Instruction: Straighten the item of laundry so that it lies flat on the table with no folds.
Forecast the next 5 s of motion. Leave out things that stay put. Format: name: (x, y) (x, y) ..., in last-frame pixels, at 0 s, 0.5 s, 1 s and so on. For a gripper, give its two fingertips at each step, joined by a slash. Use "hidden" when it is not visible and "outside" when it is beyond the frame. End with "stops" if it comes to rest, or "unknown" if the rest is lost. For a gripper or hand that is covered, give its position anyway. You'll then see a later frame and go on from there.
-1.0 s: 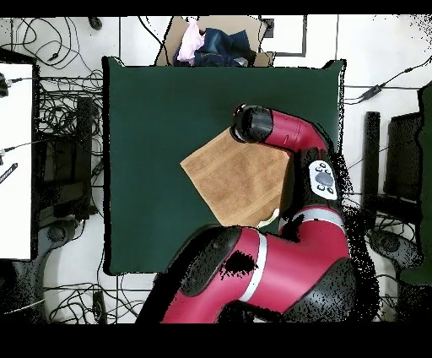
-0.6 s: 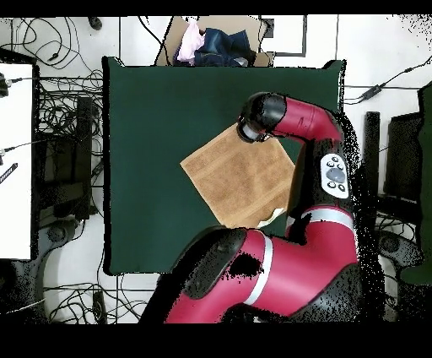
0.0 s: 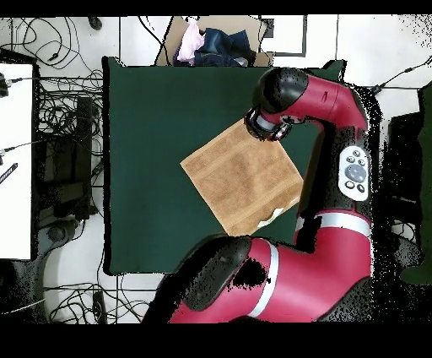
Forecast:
gripper: (261, 137)/(261, 137) (266, 125)/(266, 125) (267, 108)/(267, 108) (259, 109)/(259, 109) (252, 117)/(252, 117) (248, 114)/(248, 114) (248, 112)/(248, 112) (248, 112)/(248, 112) (243, 117)/(243, 117) (247, 101)/(247, 101) (237, 104)/(237, 104)

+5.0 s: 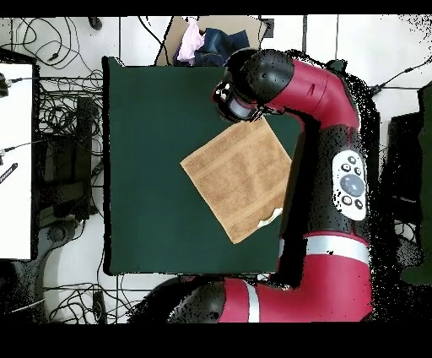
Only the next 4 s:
gripper: (232, 111)/(232, 111) (219, 136)/(219, 136) (214, 139)/(214, 139) (208, 137)/(208, 137) (202, 144)/(202, 144) (201, 150)/(201, 150) stops

